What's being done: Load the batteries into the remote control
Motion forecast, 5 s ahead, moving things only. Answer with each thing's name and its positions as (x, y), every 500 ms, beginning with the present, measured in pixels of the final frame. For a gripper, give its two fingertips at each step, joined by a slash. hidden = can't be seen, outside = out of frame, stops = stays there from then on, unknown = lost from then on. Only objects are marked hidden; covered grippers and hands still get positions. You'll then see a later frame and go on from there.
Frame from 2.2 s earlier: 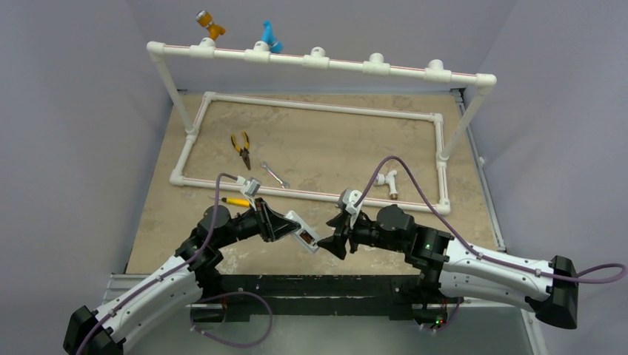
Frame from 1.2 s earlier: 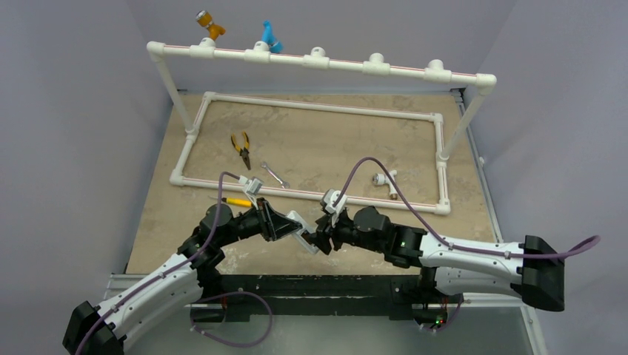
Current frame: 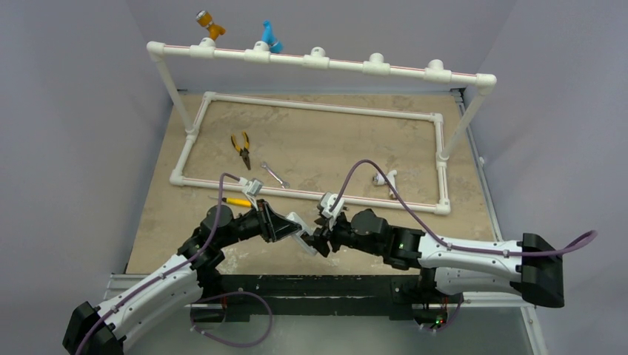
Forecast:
robot's right gripper: (304, 239)/(314, 222) (334, 206)/(352, 188) (336, 212)/(348, 198) (335, 210)/(343, 199) (334, 214)/(342, 205) (335, 211)/(339, 207) (337, 210)/(339, 208) (348, 196)/(350, 195) (369, 225)/(371, 226) (369, 232)/(371, 235) (363, 222)/(373, 238)

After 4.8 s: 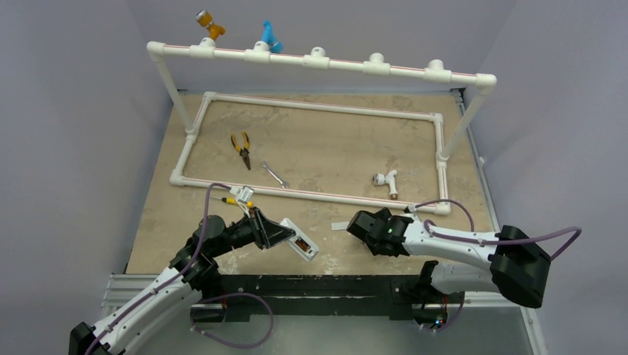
robot's right gripper: (362, 225)/(371, 239) (356, 205)/(374, 211) (362, 225)/(377, 200) (372, 250)/(368, 226) (373, 246)/(368, 229) (367, 244)/(362, 230) (368, 243)/(363, 232) (366, 240)/(364, 234) (365, 242)/(364, 240) (354, 218)/(355, 216) (336, 225)/(338, 224)

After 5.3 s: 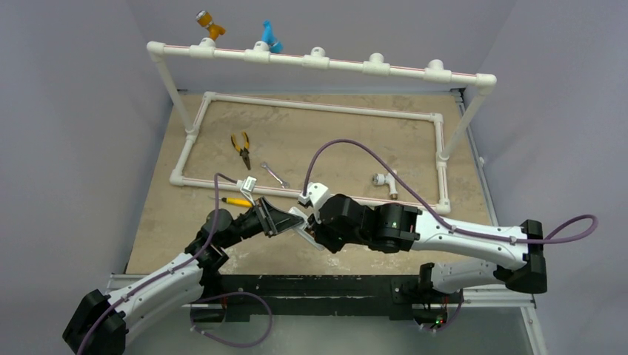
white remote control: (306, 228) (307, 231) (308, 233) (308, 233) (309, 237) (311, 240) stops
robot's left gripper: (301, 218)/(303, 218) (301, 219)/(302, 219) (302, 222)/(302, 221) (302, 222)/(302, 222) (302, 222)/(302, 222) (302, 223)/(303, 223) (305, 232)/(306, 231) stops
robot's right gripper: (317, 237)/(318, 235) (313, 238)/(314, 236) (315, 239)/(316, 237) (314, 240)/(316, 236) (313, 240)/(316, 234) (310, 240)/(317, 227) (328, 240)/(329, 222) (329, 265)/(321, 250) (326, 264)/(319, 253) (321, 260)/(316, 251) (319, 258)/(315, 250)

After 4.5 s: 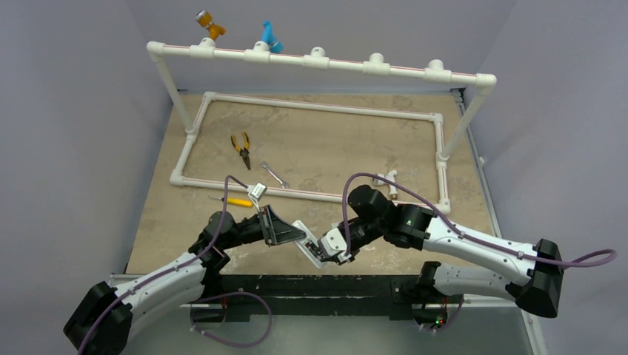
robot's right gripper: (320, 260)/(316, 251) (319, 258)/(315, 250) (317, 257)/(313, 250) (315, 257)/(313, 254) (310, 249)/(310, 248) (315, 238)/(314, 227) (337, 205)/(345, 196) (350, 216)/(361, 211) (353, 215)/(357, 214) (346, 215)/(347, 215) (349, 228)/(350, 228)

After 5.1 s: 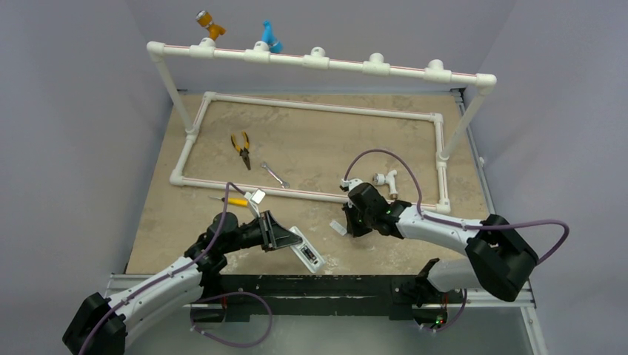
white remote control: (307, 249) (307, 249) (304, 242) (301, 238) stops
robot's left gripper: (299, 239)/(301, 238) (300, 238)/(301, 237) (297, 229)/(299, 229) (294, 227)/(295, 228) stops
robot's right gripper: (347, 230)/(348, 230) (344, 232)/(345, 232) (339, 230)/(349, 225) (337, 232)/(347, 227) (332, 231)/(338, 228) (332, 230)/(337, 227) (329, 228)/(335, 224) (328, 229)/(335, 225) (324, 233)/(331, 229) (325, 235)/(328, 233) (331, 242)/(333, 241)

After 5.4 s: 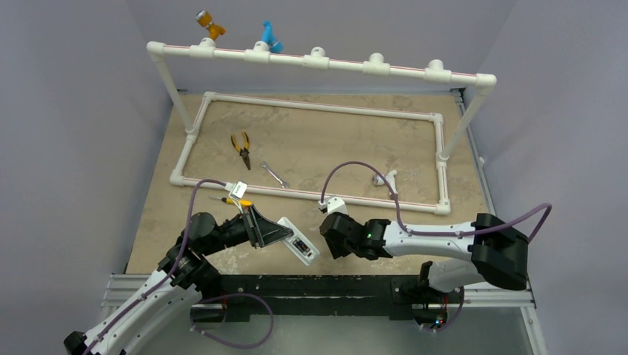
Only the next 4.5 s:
robot's right gripper: (331, 247)/(341, 241) (335, 250)/(349, 242) (336, 246)/(344, 242) (333, 245)/(342, 241) (332, 243)/(339, 239) (332, 243)/(339, 239) (332, 243)/(339, 239) (335, 238)/(346, 233) (335, 233)/(358, 223) (339, 243)/(356, 234)

